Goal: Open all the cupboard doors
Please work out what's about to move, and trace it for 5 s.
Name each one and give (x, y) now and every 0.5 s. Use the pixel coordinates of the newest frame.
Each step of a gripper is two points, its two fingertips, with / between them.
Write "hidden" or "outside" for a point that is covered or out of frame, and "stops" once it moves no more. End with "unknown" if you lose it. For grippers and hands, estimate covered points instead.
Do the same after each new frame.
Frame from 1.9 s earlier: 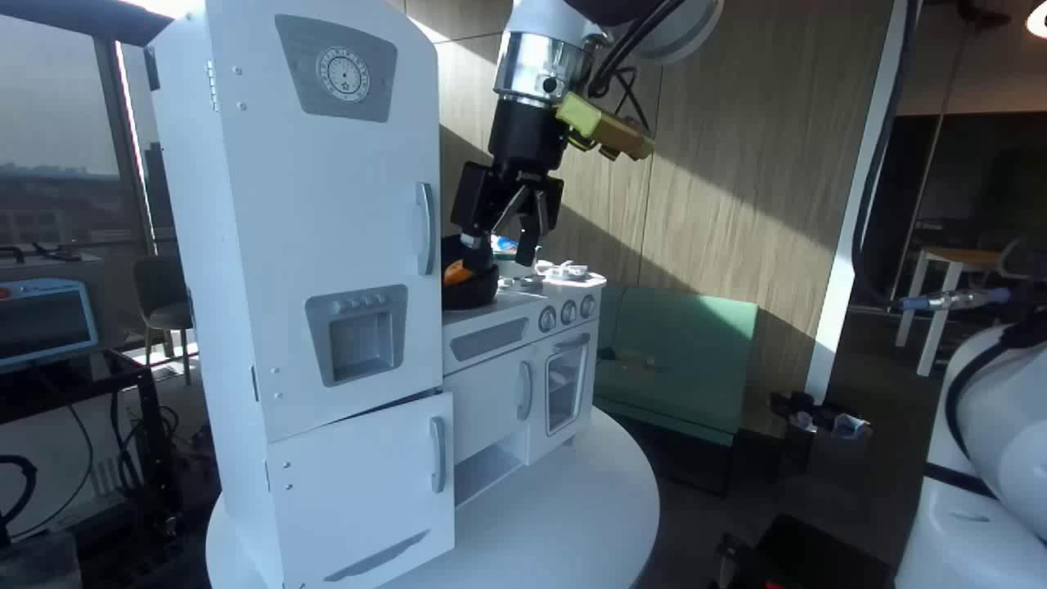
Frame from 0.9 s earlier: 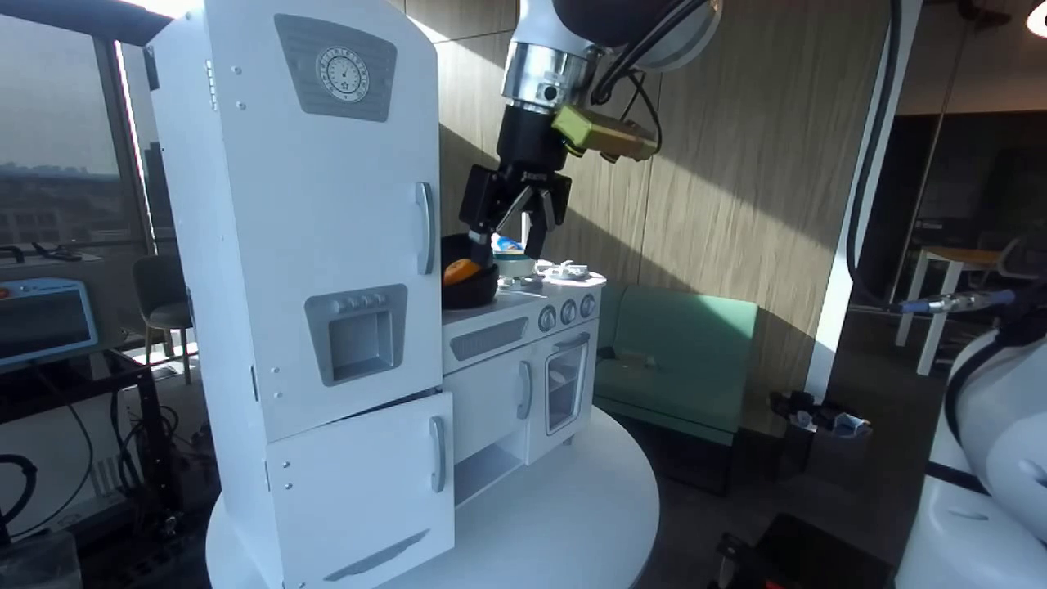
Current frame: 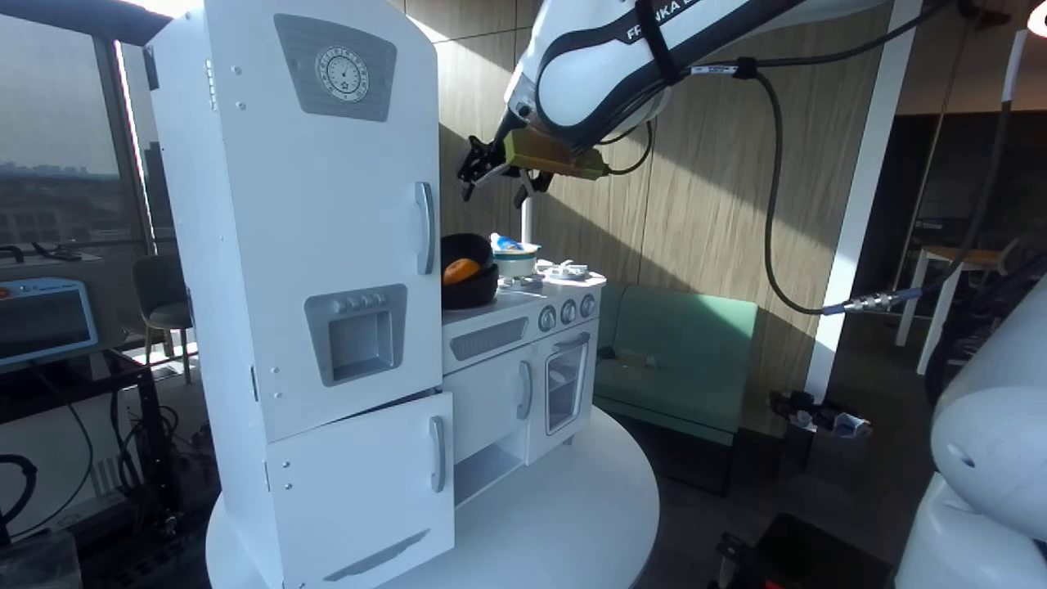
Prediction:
large white fridge door with dial: (340, 216) (340, 216) (341, 216) (342, 216) (342, 216) (342, 216) (344, 216) (344, 216) (348, 217) (341, 219) (307, 226)
gripper: (515, 204)/(467, 199) (492, 183)/(448, 162) (477, 180)/(434, 152) (502, 177)/(459, 146) (499, 188)/(457, 158) (488, 185)/(447, 159) (499, 196)/(458, 180) (488, 191)/(445, 179) (474, 194)/(429, 172) (484, 203)/(436, 172) (434, 235)/(375, 201)

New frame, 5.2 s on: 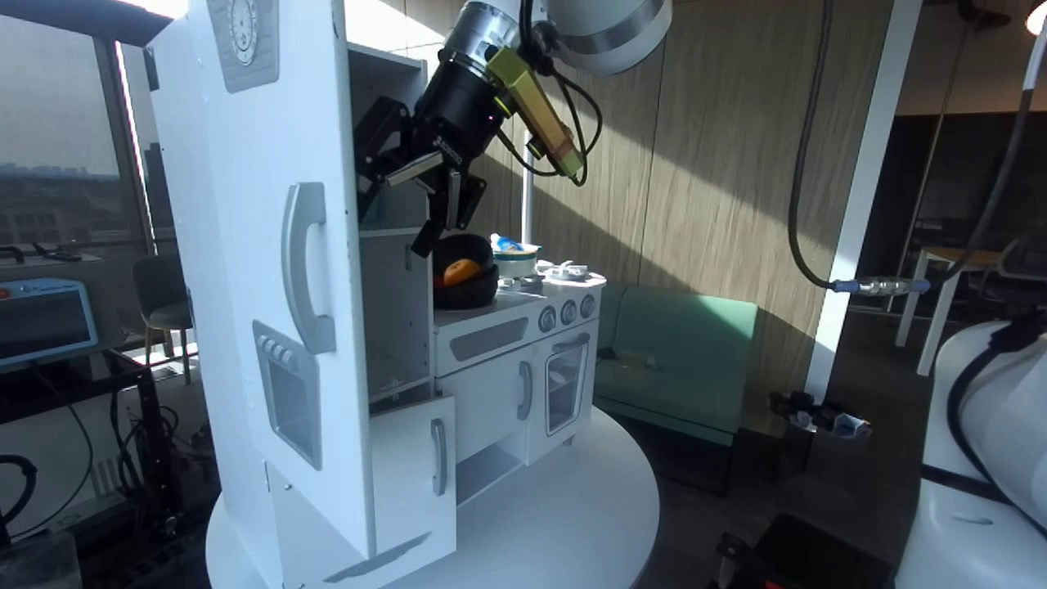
large white fridge door with dial: (288, 229) (163, 247) (101, 254) (112, 254) (124, 254) (131, 254) stops
white freezer door with grey trim: (366, 496) (366, 496) (366, 496) (366, 496) (366, 496) (366, 496) (366, 496) (366, 496) (366, 496) (371, 512) (344, 554)
gripper: (418, 253)/(355, 222) (420, 285)/(360, 264) (473, 309)/(436, 291) (484, 319)/(450, 306) (509, 408)/(497, 426) (514, 425)/(514, 462) (503, 400)/(501, 438) (470, 377)/(464, 413) (433, 405)/(429, 444) (431, 432)/(433, 474) (393, 484)/(402, 529)

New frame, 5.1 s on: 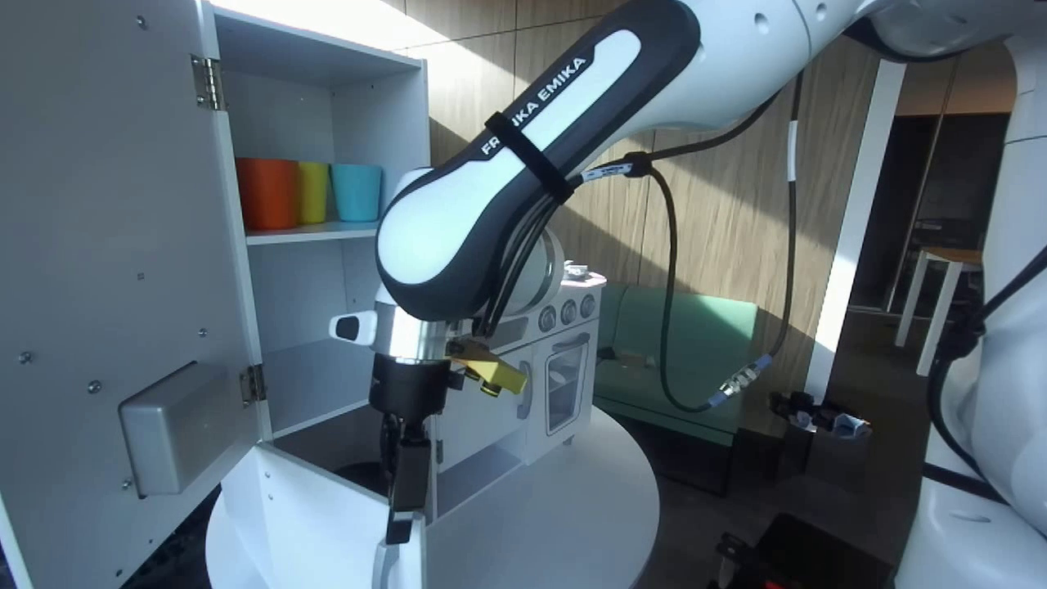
white freezer door with grey trim: (340, 560) (351, 556) (360, 544) (359, 540) (336, 555) (314, 570) (259, 574) (232, 574) (216, 574) (201, 574) (201, 574)
gripper: (389, 492)/(399, 538) (428, 475)/(429, 515) (463, 451)/(454, 473) (462, 467)/(455, 490) (443, 493)/(440, 520) (470, 460)/(455, 478) (510, 421)/(485, 429) (524, 404)/(500, 412) (570, 425)/(555, 433) (578, 437)/(565, 445) (567, 385)/(553, 394)

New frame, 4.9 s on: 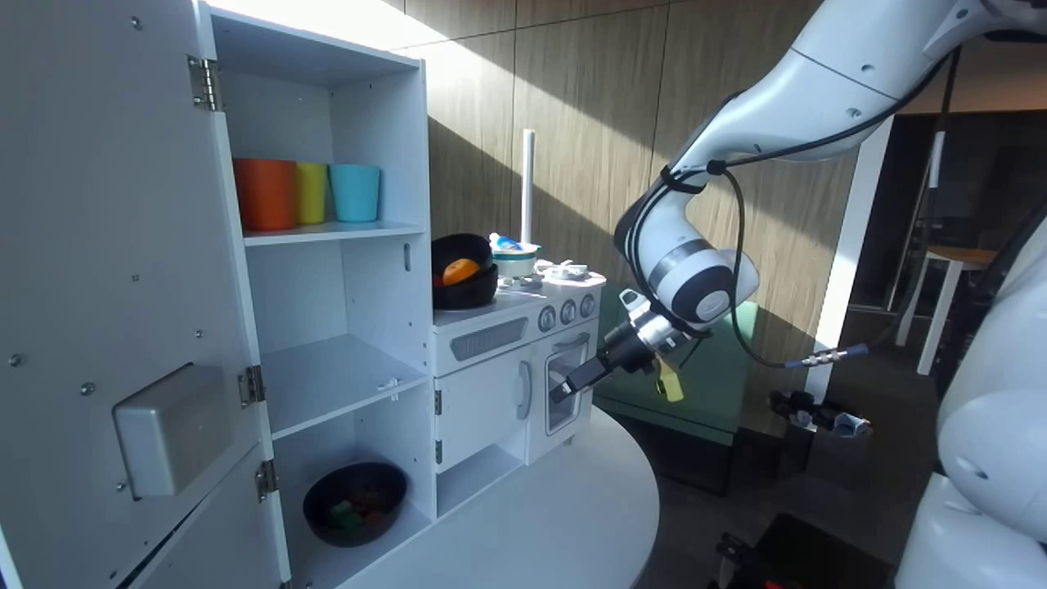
small white cupboard door: (486, 402) (486, 402) (486, 402) (486, 402) (486, 404) (494, 411) (497, 414) stops
gripper: (569, 392)/(555, 400) (557, 370)/(547, 378) (545, 374)/(535, 385) (530, 376)/(521, 389) (527, 383)/(518, 397) (543, 396)/(535, 412) (581, 407)/(573, 429) (612, 362)/(597, 389) (603, 307)/(579, 328) (577, 333)/(550, 350) (559, 349)/(532, 368)

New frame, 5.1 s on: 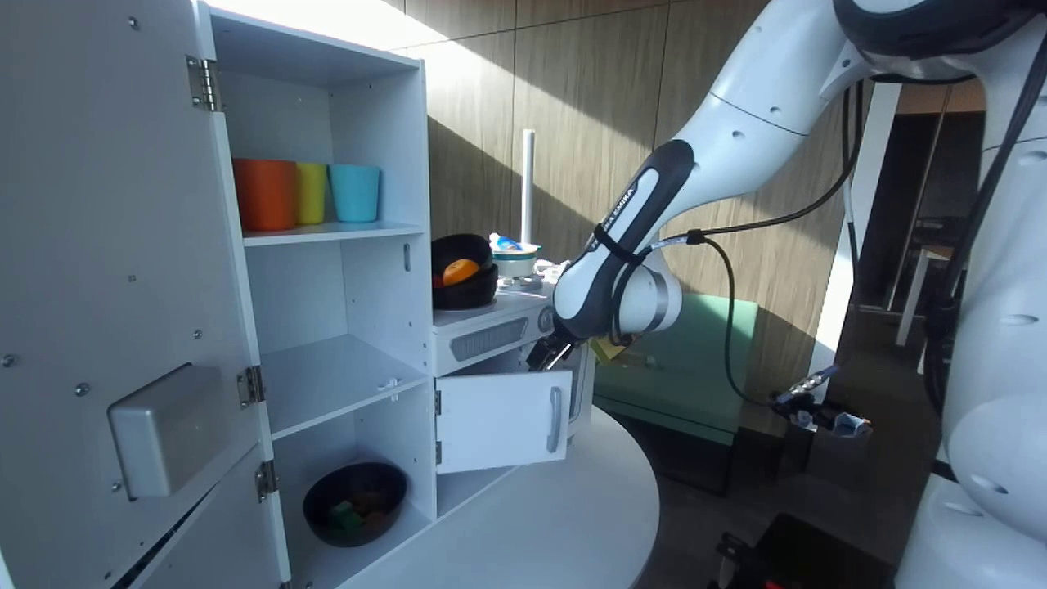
small white cupboard door: (504, 420) (467, 439) (429, 458) (394, 476) (386, 474) stops
gripper: (560, 357)/(533, 376) (544, 381)/(520, 405) (542, 387)/(522, 413) (587, 372)/(580, 397) (604, 361)/(609, 387) (585, 348)/(595, 377) (572, 344)/(582, 374) (568, 343)/(578, 374) (565, 336)/(573, 367) (569, 345)/(579, 377) (588, 347)/(599, 380)

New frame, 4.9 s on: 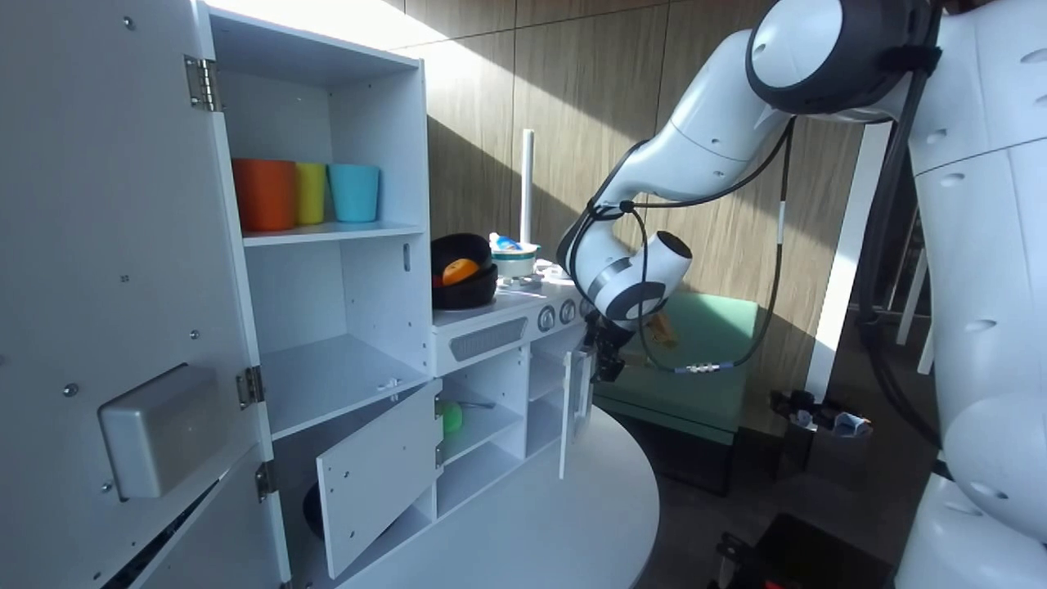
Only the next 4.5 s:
white oven door with window: (578, 398) (581, 399) (581, 399) (581, 399) (581, 399) (581, 399) (581, 399) (581, 399) (589, 401) (604, 402)
gripper: (585, 348)/(595, 381) (607, 323)/(621, 356) (596, 310)/(598, 346) (602, 313)/(587, 348) (600, 328)/(574, 356) (599, 334)/(562, 352) (596, 332)/(558, 345) (572, 343)/(535, 356) (576, 355)/(540, 370) (603, 355)/(569, 373)

